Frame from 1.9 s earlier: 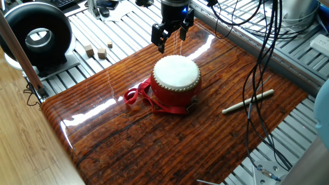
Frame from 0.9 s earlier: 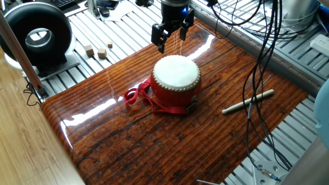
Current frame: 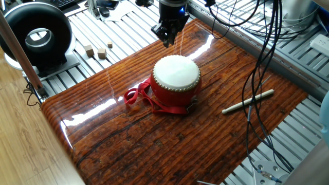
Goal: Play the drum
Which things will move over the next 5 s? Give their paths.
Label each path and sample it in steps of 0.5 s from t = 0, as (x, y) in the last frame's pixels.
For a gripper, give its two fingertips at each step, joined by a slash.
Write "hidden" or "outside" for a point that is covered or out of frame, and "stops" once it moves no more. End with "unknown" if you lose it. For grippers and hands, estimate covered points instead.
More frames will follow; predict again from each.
gripper: (169, 46)/(169, 45) (173, 45)/(173, 45) (173, 48)/(173, 48) (169, 48)/(169, 48) (166, 47)/(167, 47) (167, 46)/(167, 46) (168, 45)/(168, 45) (168, 46)/(168, 45) (167, 47)/(167, 47) (173, 46)/(173, 46) (201, 47)/(201, 47)

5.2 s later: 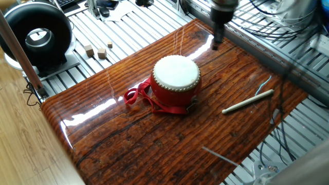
gripper: (216, 50)/(216, 50) (231, 59)/(231, 59) (235, 68)/(235, 68) (240, 71)/(240, 71) (249, 75)/(246, 69) (259, 81)/(251, 72) (260, 85)/(251, 76) (261, 89)/(253, 81) (262, 93)/(255, 85) (262, 95)/(255, 87) (266, 98)/(259, 90)

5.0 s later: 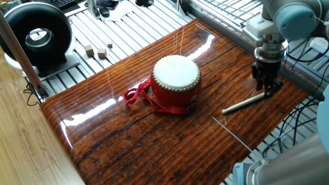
wooden drumstick: (248, 101) (248, 101) (248, 101) (248, 101) (248, 101) (248, 101) (248, 101) (248, 101) (247, 100) (248, 97) (249, 87)
gripper: (266, 97)/(259, 90) (267, 96)/(260, 88) (269, 97)/(262, 89) (269, 98)/(262, 90) (268, 97)/(262, 90) (267, 98)/(261, 91) (266, 98)/(260, 92) (264, 98)/(259, 92) (262, 96)/(260, 94) (262, 94)/(262, 93) (265, 83)/(264, 83)

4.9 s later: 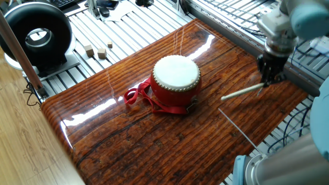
wooden drumstick: (249, 89) (252, 79) (253, 74) (248, 74) (244, 77) (242, 78) (242, 76) (235, 73) (227, 73) stops
gripper: (264, 85)/(264, 84) (268, 71)/(267, 71) (269, 67)/(269, 67) (263, 68)/(263, 68) (260, 70)/(260, 69) (263, 76)/(263, 76) (261, 75)/(261, 75) (253, 73)/(253, 73) (246, 73)/(246, 73) stops

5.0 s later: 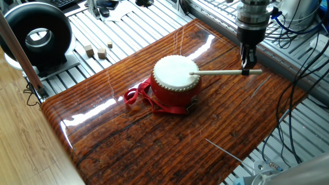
wooden drumstick: (226, 72) (222, 71) (216, 69) (213, 67) (210, 63) (208, 59) (207, 59) (205, 62) (205, 65) (213, 64) (222, 61)
gripper: (245, 73)/(245, 73) (242, 73)/(242, 73) (236, 72)/(236, 72) (231, 70)/(231, 70) (229, 67)/(229, 67) (227, 60)/(227, 60) (226, 58)/(226, 58) (225, 64)/(225, 63) (224, 65)/(224, 65) (229, 65)/(229, 65) (241, 58)/(241, 58)

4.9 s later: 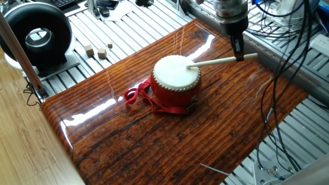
wooden drumstick: (223, 61) (217, 61) (212, 62) (206, 61) (210, 62) (212, 64) (210, 65) (207, 65) (211, 62) (213, 58) (193, 56)
gripper: (240, 59)/(240, 59) (238, 58)/(238, 57) (233, 59)/(233, 59) (225, 61)/(225, 60) (223, 61)/(223, 61) (235, 59)/(235, 59) (228, 65)/(228, 65) (226, 64)/(226, 64) (232, 58)/(232, 58) (231, 56)/(231, 56) (212, 58)/(212, 58)

